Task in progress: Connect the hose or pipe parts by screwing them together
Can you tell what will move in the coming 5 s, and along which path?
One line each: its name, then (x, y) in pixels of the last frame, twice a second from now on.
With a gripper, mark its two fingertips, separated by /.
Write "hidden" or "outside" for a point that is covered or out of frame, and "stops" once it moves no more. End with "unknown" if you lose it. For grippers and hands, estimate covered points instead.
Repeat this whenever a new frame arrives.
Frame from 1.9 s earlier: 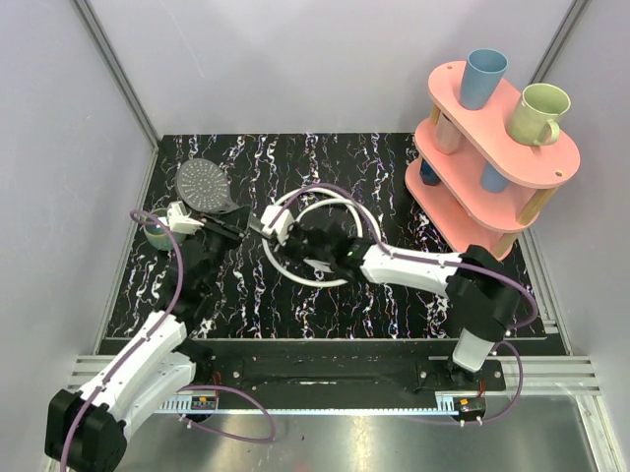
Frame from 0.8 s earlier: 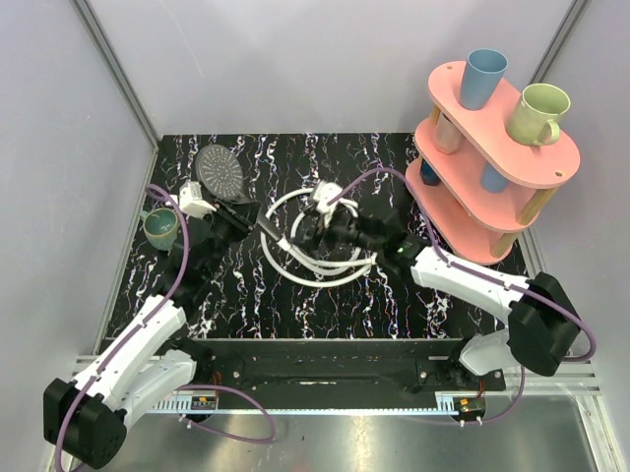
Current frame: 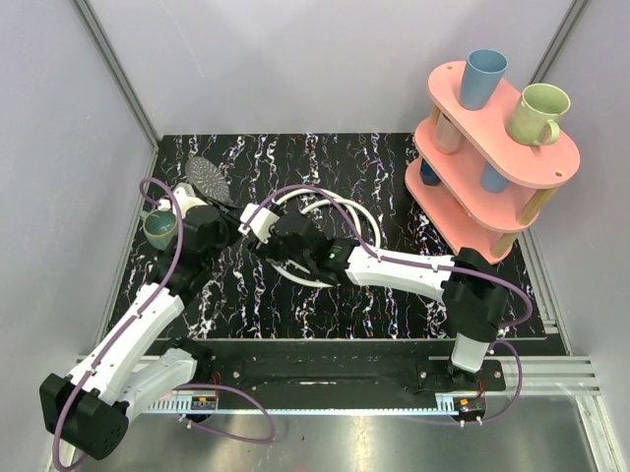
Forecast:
grey shower head: (219, 192) (217, 192) (217, 192) (219, 194) (228, 201) (227, 193) (222, 189) (212, 192) (217, 199) (221, 201) (213, 201)
left gripper: (244, 208)/(237, 225) (243, 208)/(237, 225) (243, 208)/(237, 225) (249, 209)/(242, 231) (261, 213)/(250, 243) (257, 204)/(248, 233) (247, 205)/(242, 224) (244, 207)/(237, 227) (248, 211)/(240, 237) (250, 213)/(243, 239) (244, 215)/(238, 235)
right gripper: (260, 239)/(253, 249) (262, 239)/(255, 250) (262, 239)/(255, 250) (271, 238)/(265, 248) (289, 243)/(281, 257) (297, 243)/(292, 255) (285, 249)/(279, 261) (275, 241)/(268, 251) (283, 237)/(277, 247) (293, 236)/(288, 246) (283, 243)/(277, 252)

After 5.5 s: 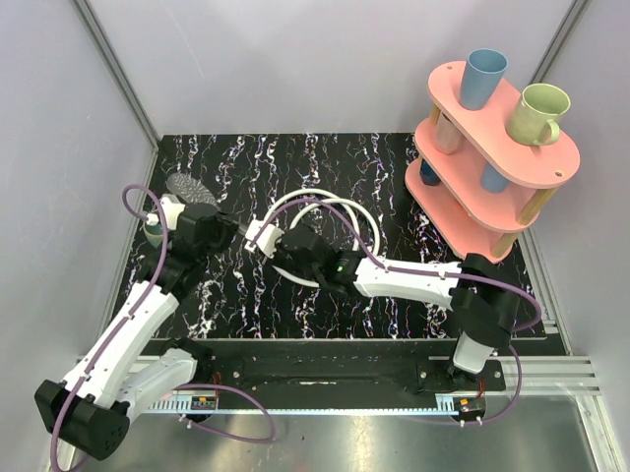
grey shower head: (205, 202) (215, 210) (225, 206) (217, 197) (211, 196) (222, 208) (225, 199) (220, 192) (207, 194) (220, 208) (220, 198)
left gripper: (238, 216)/(233, 231) (247, 221)/(240, 247) (255, 218)/(246, 246) (247, 216)/(241, 232) (240, 215)/(236, 229) (253, 219)/(245, 249) (255, 210)/(247, 236) (250, 204)/(244, 224) (242, 207)/(237, 225) (251, 220)/(243, 251) (250, 210)/(243, 237)
right gripper: (273, 249)/(267, 259) (282, 246)/(274, 261) (294, 236)/(288, 248) (280, 250)/(274, 261) (273, 253)/(267, 263) (285, 245)/(277, 259) (290, 241)/(283, 254) (287, 241)/(281, 252) (273, 245)/(267, 255) (284, 242)/(277, 255) (288, 241)/(281, 255)

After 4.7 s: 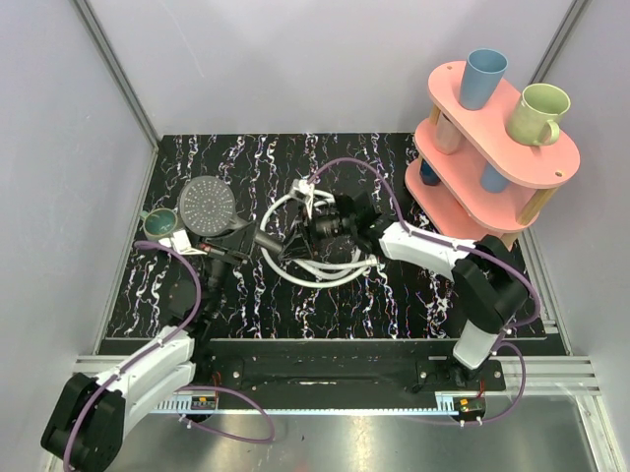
grey shower head: (223, 213) (218, 188) (203, 194) (204, 203) (222, 206) (219, 192) (204, 194) (215, 207) (233, 206) (236, 199) (237, 193)
left gripper: (255, 224)/(246, 258) (246, 200)/(240, 223) (238, 207)/(233, 226) (240, 214)/(234, 242) (254, 216)/(246, 248) (248, 202)/(242, 224) (239, 207)/(235, 224) (248, 218)/(241, 248) (261, 219)/(251, 249) (252, 207)/(243, 227) (242, 194)/(233, 203)
right gripper: (286, 244)/(279, 259) (288, 239)/(282, 252) (272, 248)/(266, 259) (272, 241)/(266, 252) (288, 239)/(281, 254) (290, 237)/(285, 250) (272, 244)/(266, 254) (281, 239)/(273, 255) (291, 232)/(314, 243) (311, 234)/(333, 247) (332, 236)/(351, 253)

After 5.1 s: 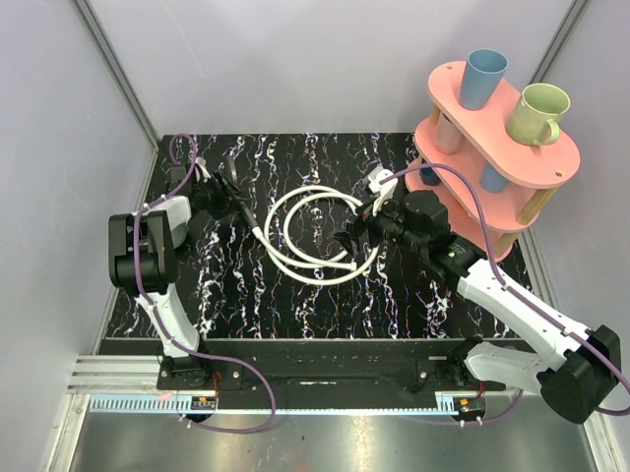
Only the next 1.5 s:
grey shower head: (237, 192) (227, 198) (208, 211) (205, 213)
left gripper: (240, 192)/(231, 200) (247, 190)/(233, 204) (269, 201)/(244, 226) (274, 204)/(246, 231)
right gripper: (335, 236)/(353, 254) (349, 226)/(366, 250) (366, 214)/(381, 244) (372, 210)/(384, 243)

